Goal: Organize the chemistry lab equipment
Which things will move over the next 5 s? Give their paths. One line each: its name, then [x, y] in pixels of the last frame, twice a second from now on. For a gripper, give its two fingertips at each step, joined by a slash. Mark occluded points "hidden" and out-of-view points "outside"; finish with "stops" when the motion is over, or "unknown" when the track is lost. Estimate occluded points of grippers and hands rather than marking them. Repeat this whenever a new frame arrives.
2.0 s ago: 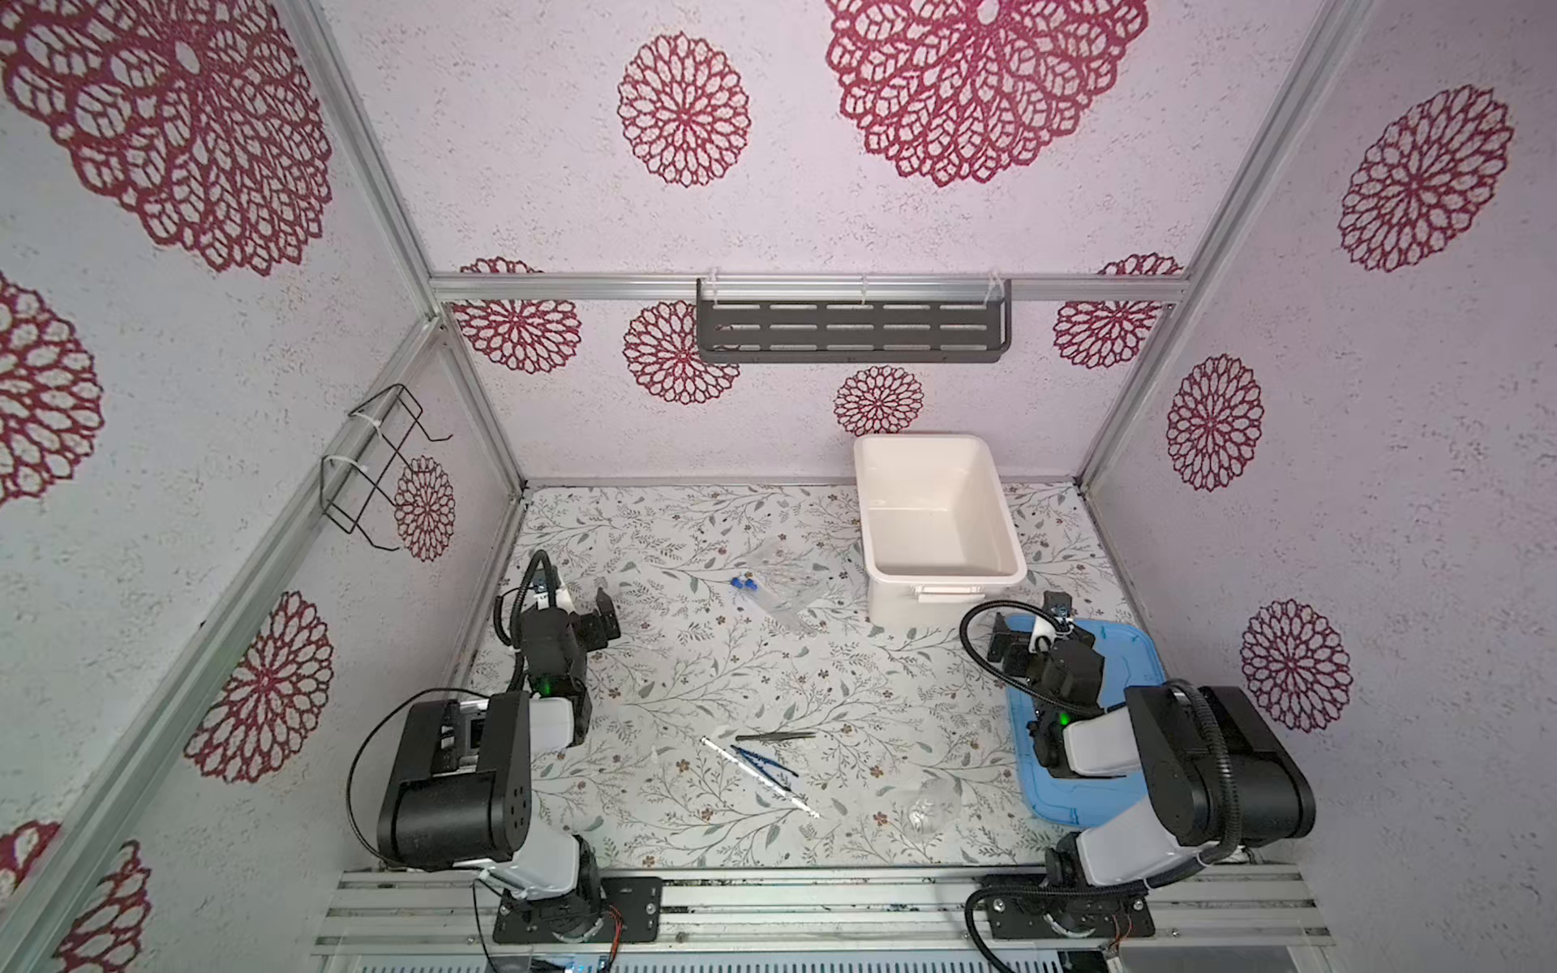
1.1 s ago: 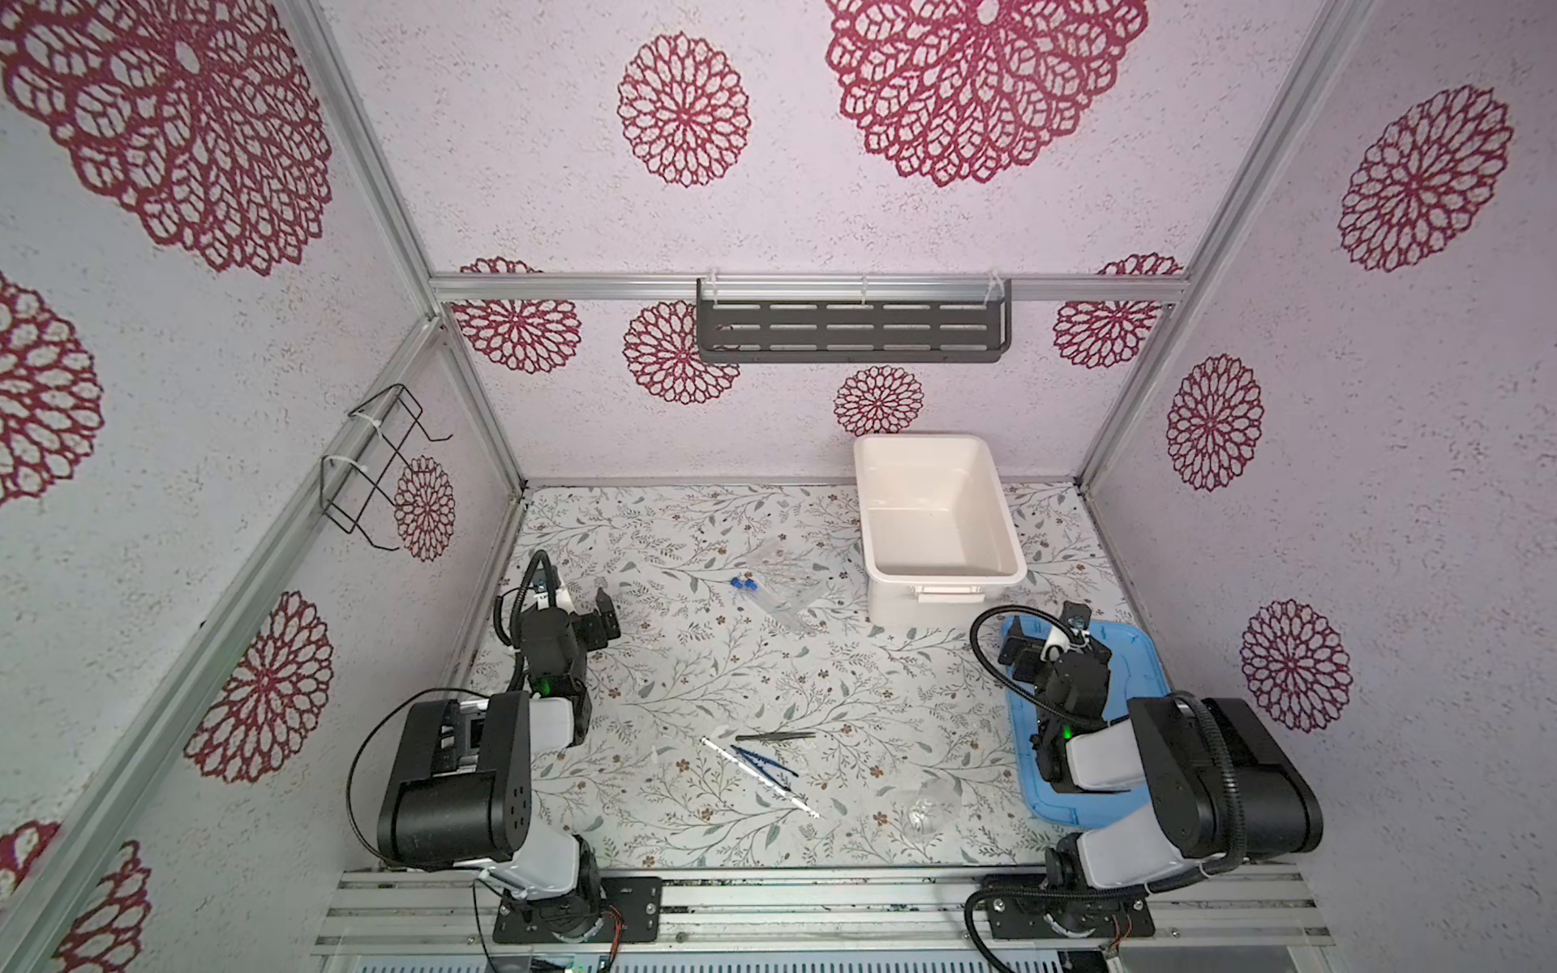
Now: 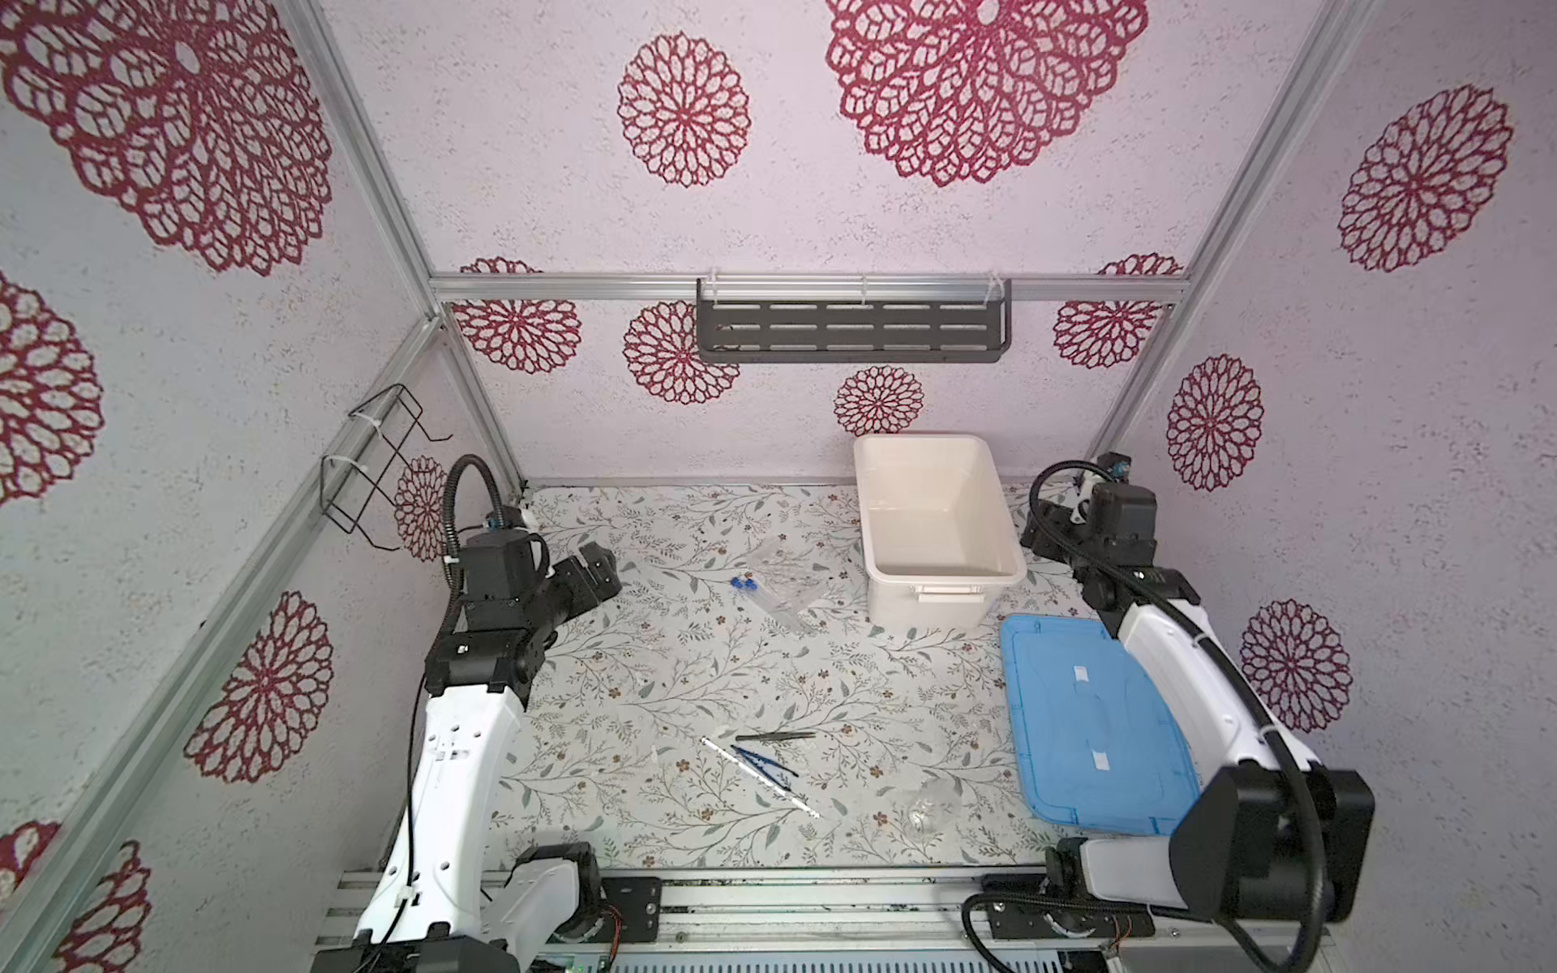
white plastic bin: [937, 528] [937, 528] [924, 535] [907, 545] [915, 552] [939, 550] stops
robot's left gripper: [553, 585]/[611, 556] [584, 622]/[643, 598] [600, 621]/[658, 599] [621, 627]/[676, 604] [628, 632]/[682, 609] [635, 632]/[688, 607] [612, 641]/[667, 611] [583, 675]/[638, 639] [595, 683]/[647, 646] stops
robot's right gripper: [1032, 512]/[1083, 526] [998, 533]/[1022, 536] [989, 549]/[1001, 548] [978, 550]/[988, 548] [992, 551]/[1001, 549] [1020, 536]/[1058, 531] [858, 541]/[886, 517] [750, 601]/[793, 564] [752, 557]/[798, 532] [740, 558]/[783, 535] [740, 560]/[782, 535]

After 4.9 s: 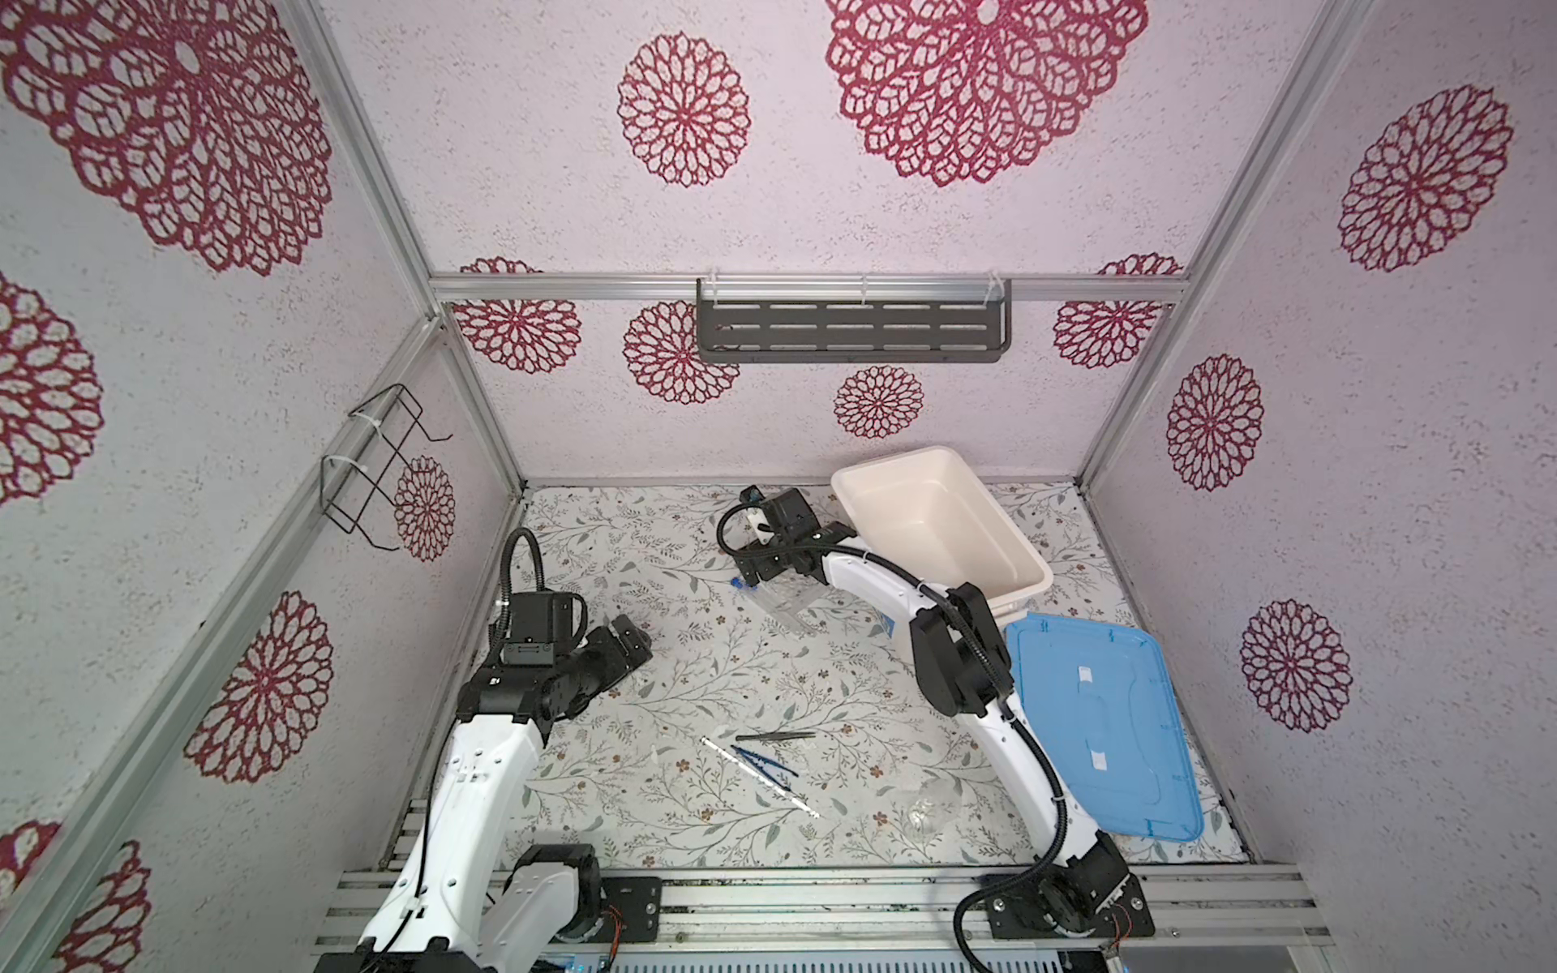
robot's left gripper: [599, 679]/[649, 639] [601, 678]/[650, 639] [604, 681]/[652, 641] [605, 690]/[653, 649] [605, 689]/[652, 647] [581, 685]/[633, 645] [567, 688]/[618, 645] [576, 695]/[624, 650] [581, 698]/[628, 653] stops
robot's right gripper: [740, 560]/[782, 536] [744, 553]/[785, 528] [747, 566]/[783, 544] [748, 565]/[778, 544] [748, 560]/[777, 538] [709, 572]/[737, 541] [680, 686]/[702, 649] [686, 675]/[712, 633] [728, 561]/[758, 540] [741, 591]/[765, 576] [755, 584]/[776, 572]

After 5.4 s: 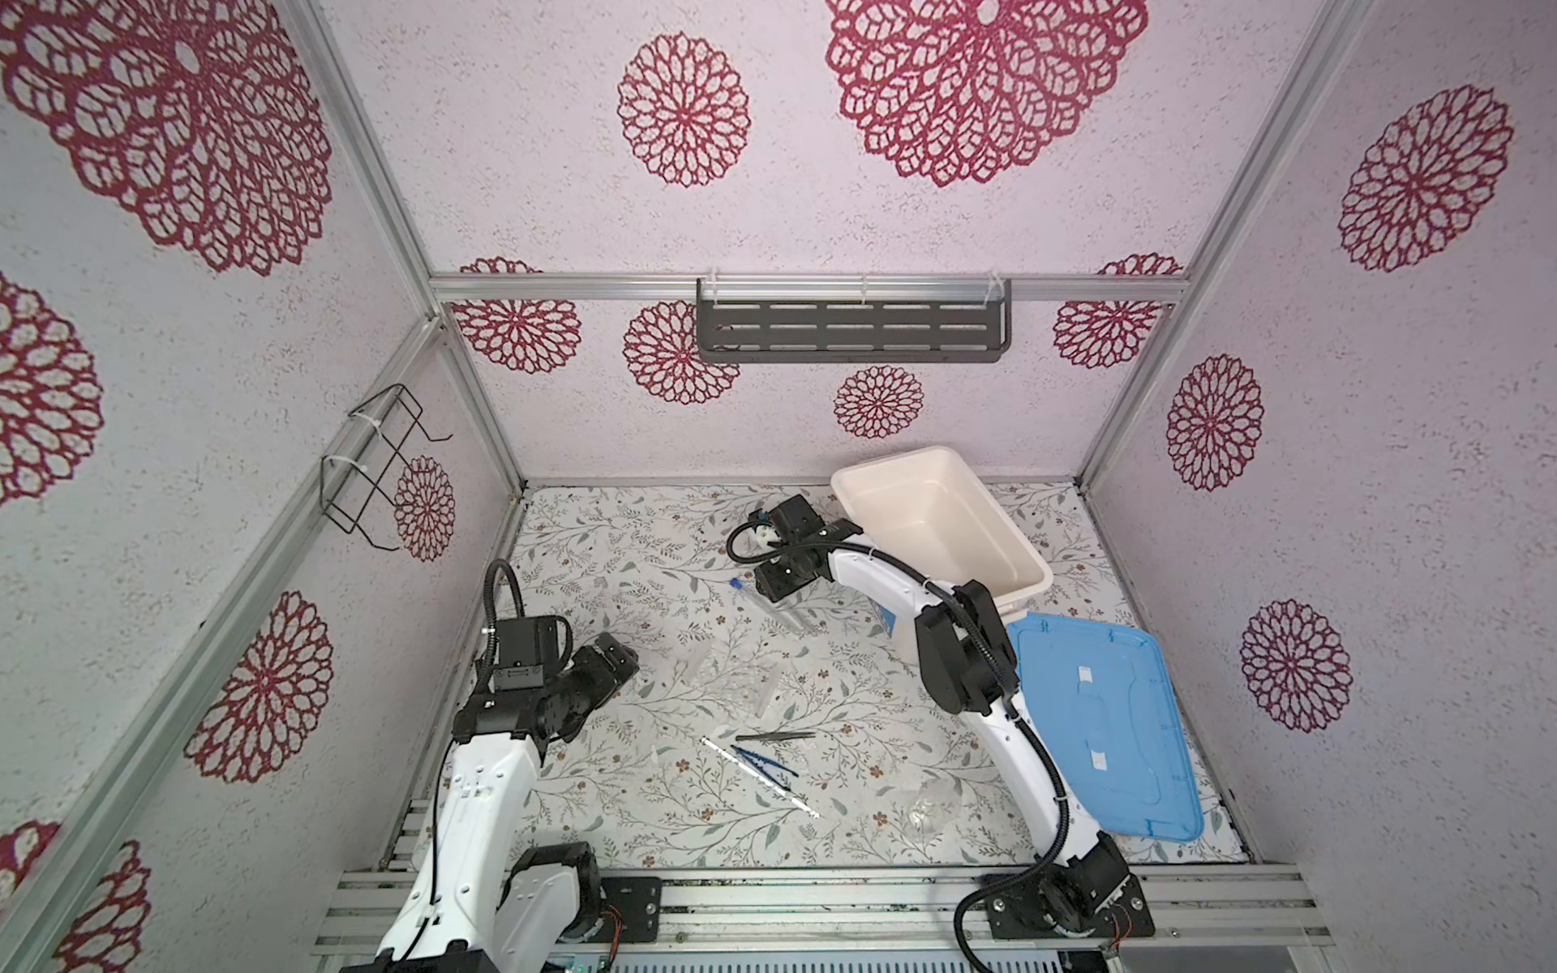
blue-capped test tube: [781, 603] [781, 603] [781, 603] [784, 602] [788, 577] hidden [737, 606] [728, 599] stops
robot's left gripper: [592, 701]/[635, 655] [593, 698]/[635, 651] [590, 694]/[632, 647] [583, 696]/[623, 647] [615, 666]/[647, 621] [664, 602]/[690, 565] [661, 605]/[692, 568] [629, 624]/[661, 580] [594, 628]/[623, 580] [592, 638]/[622, 590] [590, 641]/[621, 593]
robot's right gripper: [759, 588]/[779, 576] [759, 575]/[772, 568] [771, 572]/[778, 569] [773, 578]/[780, 575] [765, 543]/[772, 540] [724, 612]/[729, 606] [707, 589]/[712, 582] [684, 569]/[689, 563] [683, 573]/[688, 568] stops

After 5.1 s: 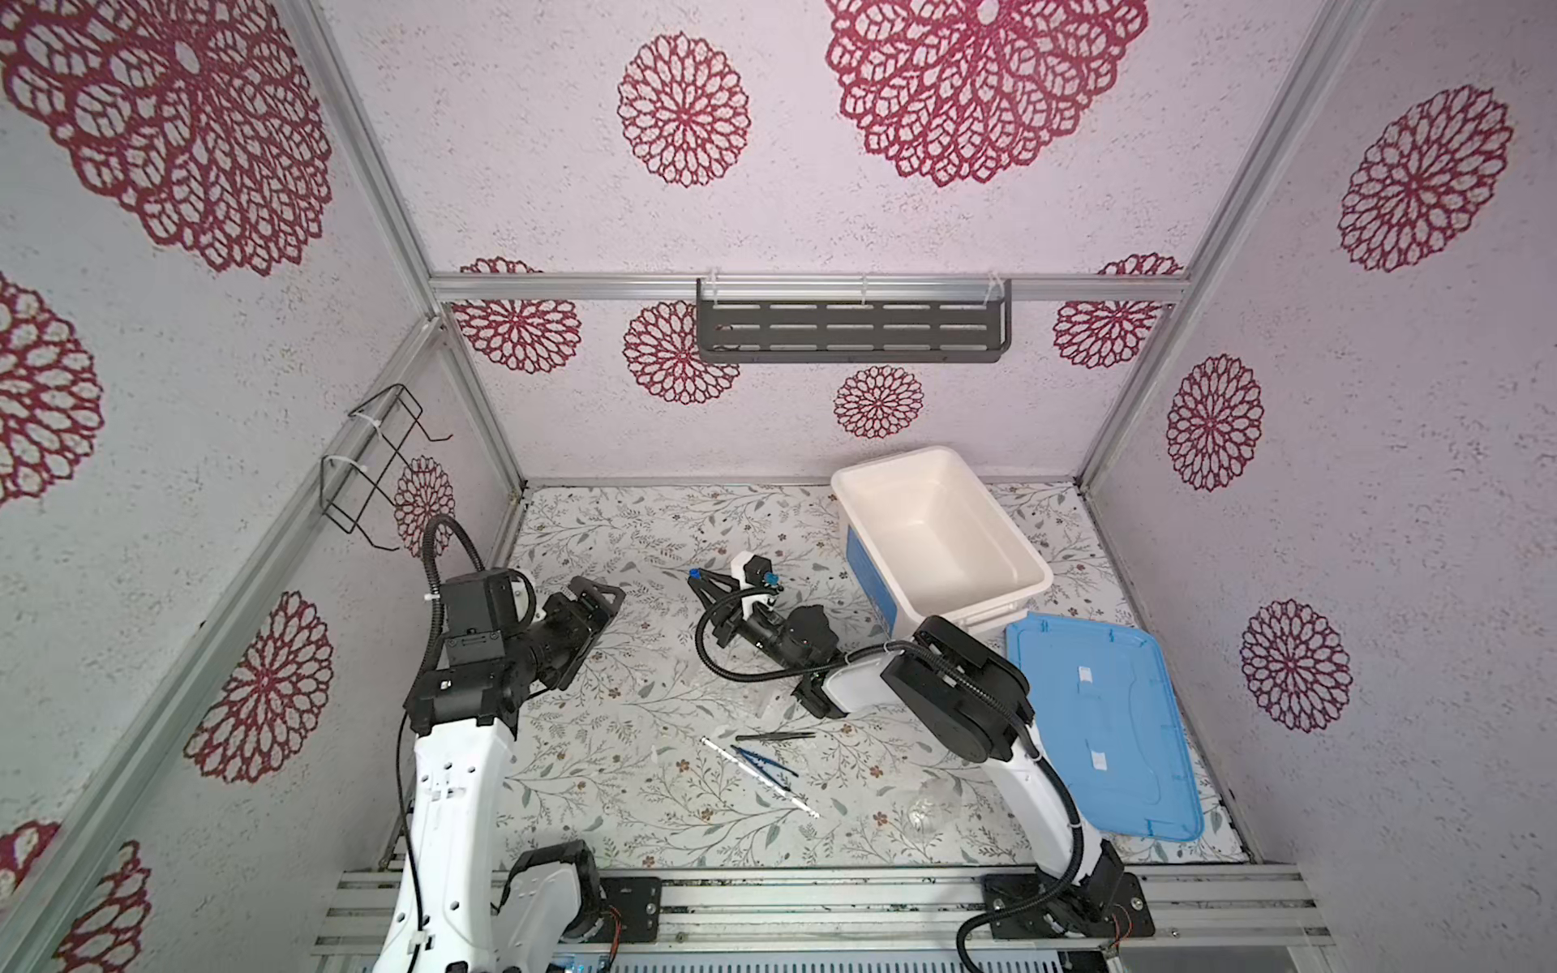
blue-capped test tube: [725, 596] [718, 596] [725, 603] [727, 609] [729, 614] [731, 618] [732, 621] [731, 624] [724, 627] stops
robot's left gripper: [590, 641]/[621, 593] [590, 642]/[621, 594] [588, 643]/[619, 594] [586, 647]/[619, 598] [585, 647]/[618, 599] [584, 649]/[618, 601] [583, 648]/[617, 600] [583, 650]/[617, 602] [583, 652]/[618, 603] [601, 649]/[634, 603] [651, 631]/[682, 603]
robot's right gripper: [690, 578]/[695, 573] [683, 577]/[689, 572] [694, 584]/[700, 579] [698, 587]/[703, 581] [701, 597]/[709, 590] [702, 603]/[710, 594] [706, 609]/[713, 601] [705, 613]/[712, 605] [703, 618]/[712, 607] [706, 614]/[726, 589] [745, 593]/[772, 565]

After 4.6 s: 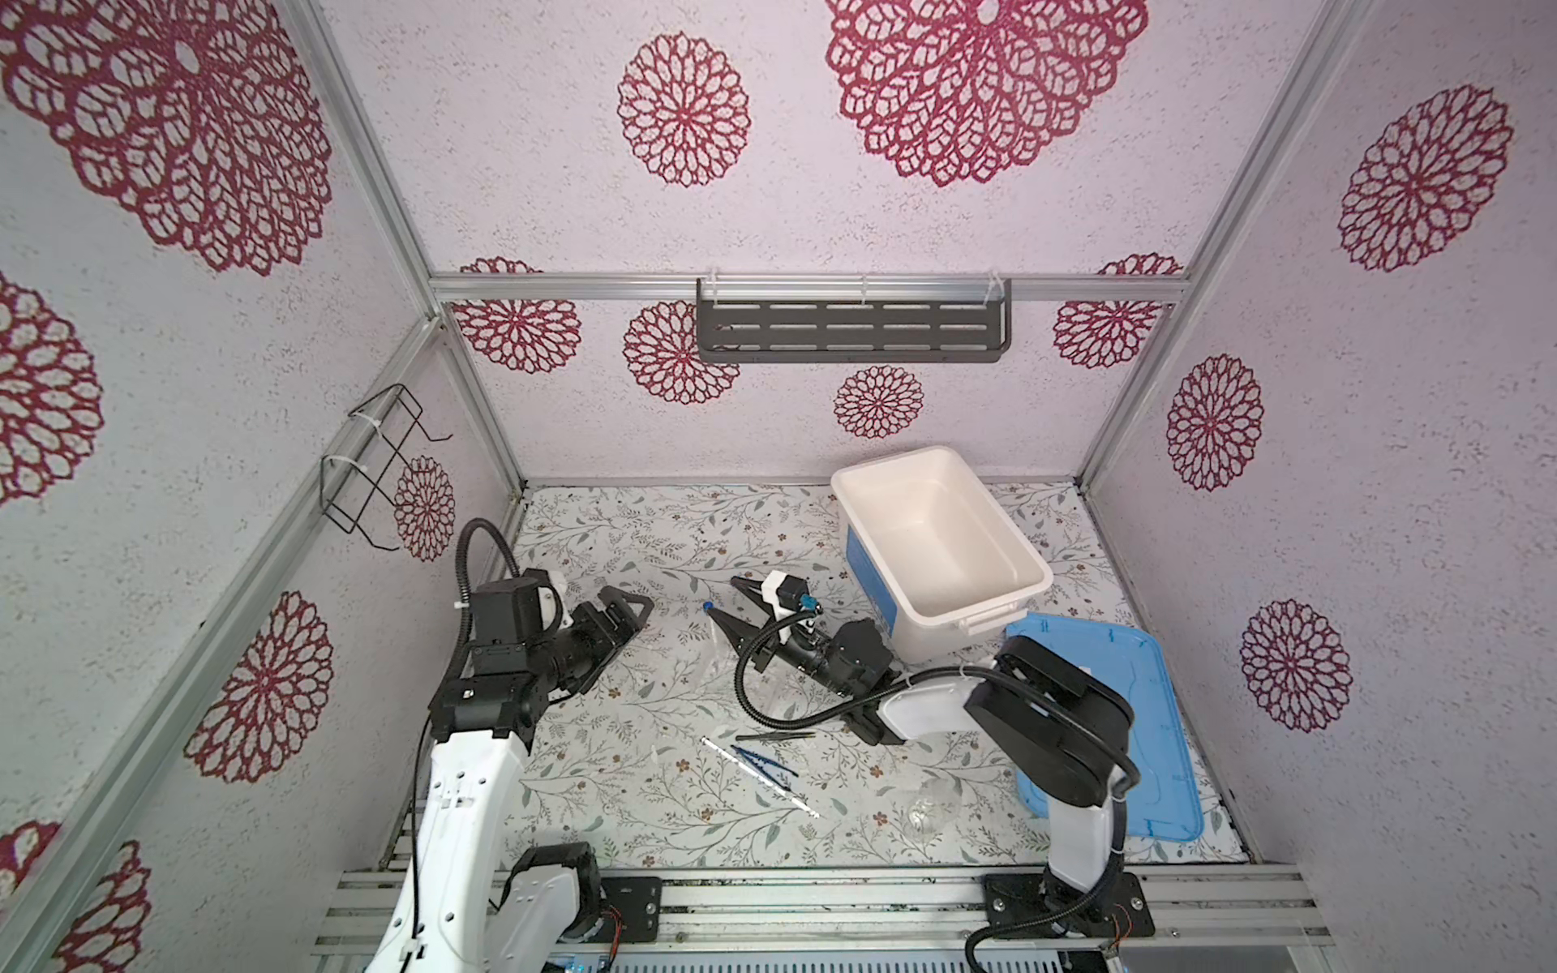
robot's left gripper: [616, 645]/[652, 603] [658, 622]/[687, 595] [684, 608]/[709, 588] [689, 606]/[707, 593] [695, 609]/[711, 596] [697, 607]/[714, 595] [686, 616]/[717, 592] [654, 614]/[692, 588] [585, 676]/[633, 643] [579, 690]/[629, 658] [576, 693]/[625, 664]
robot's right gripper: [710, 609]/[732, 580] [756, 598]/[784, 570] [772, 612]/[802, 584] [776, 618]/[805, 591] [777, 622]/[807, 595] [775, 626]/[803, 600] [767, 608]/[799, 581] [754, 565]/[777, 546] [744, 597]/[768, 581] [730, 588]/[752, 574] [730, 583]/[739, 578]

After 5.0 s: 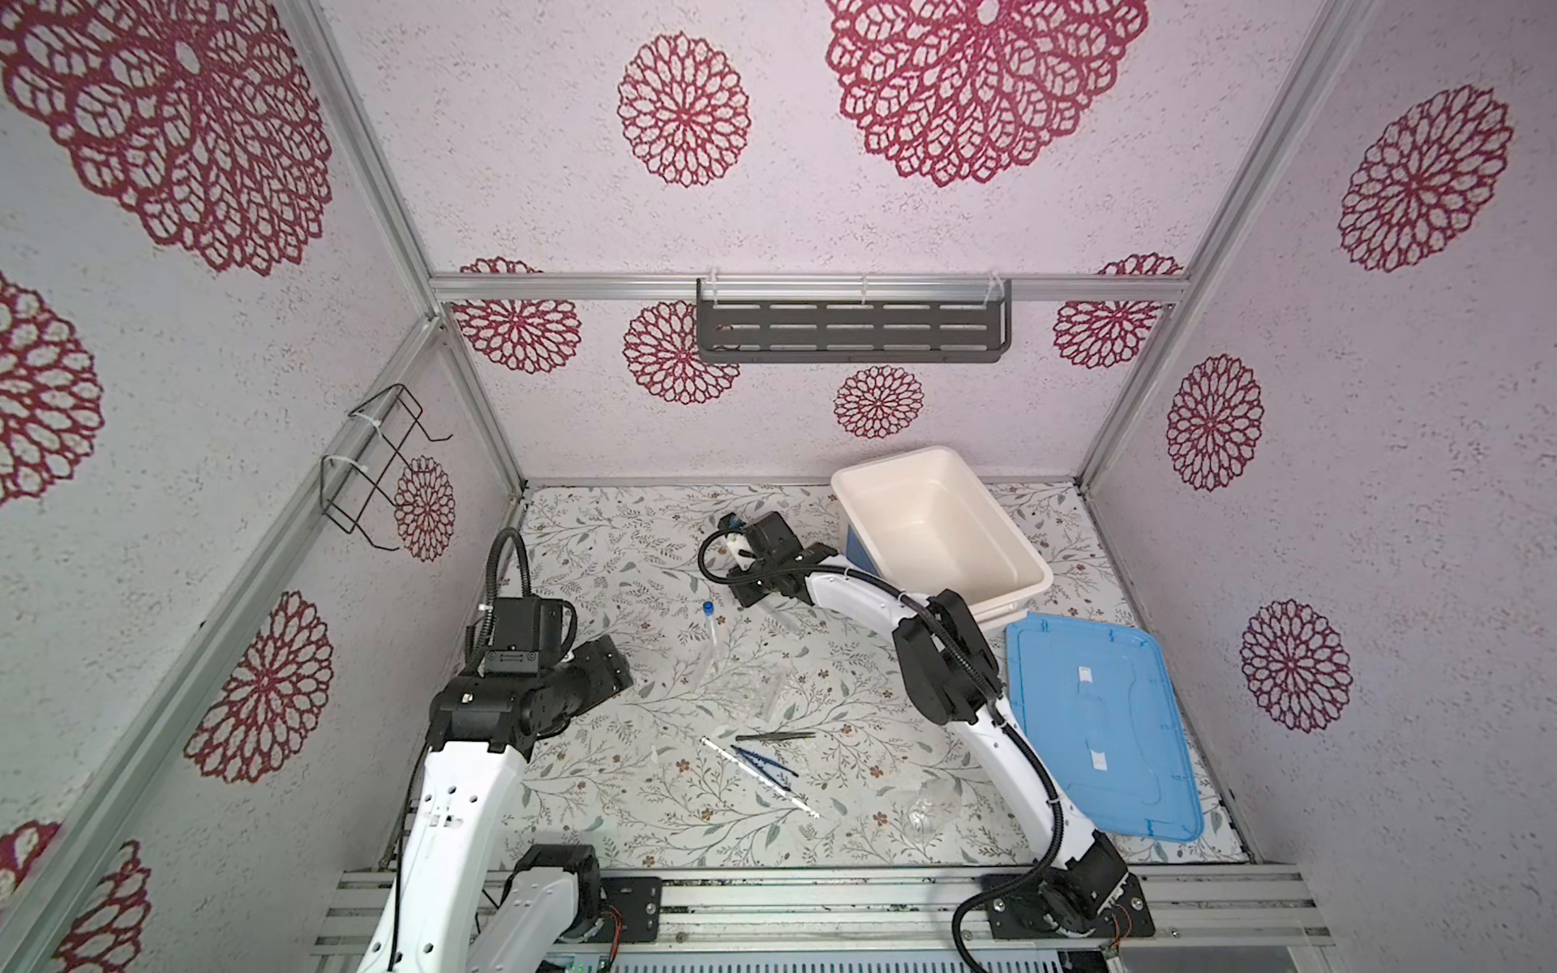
blue-capped test tube: [766, 606] [766, 606] hidden [749, 632] [745, 640] [744, 644] [744, 645] [746, 646] [750, 650] hidden hidden
robot's left gripper: [576, 693]/[625, 664] [587, 690]/[633, 663] [653, 659]/[682, 633] [664, 650]/[688, 623] [656, 655]/[683, 626] [642, 660]/[673, 630] stops
robot's right gripper: [730, 583]/[739, 578] [735, 594]/[742, 590] [745, 565]/[753, 559] [770, 598]/[779, 590] [772, 614]/[786, 601] [787, 652]/[799, 633] [780, 658]/[790, 638] [771, 658]/[780, 638] [770, 660]/[774, 652] [776, 653]/[780, 647] [795, 651]/[801, 645]

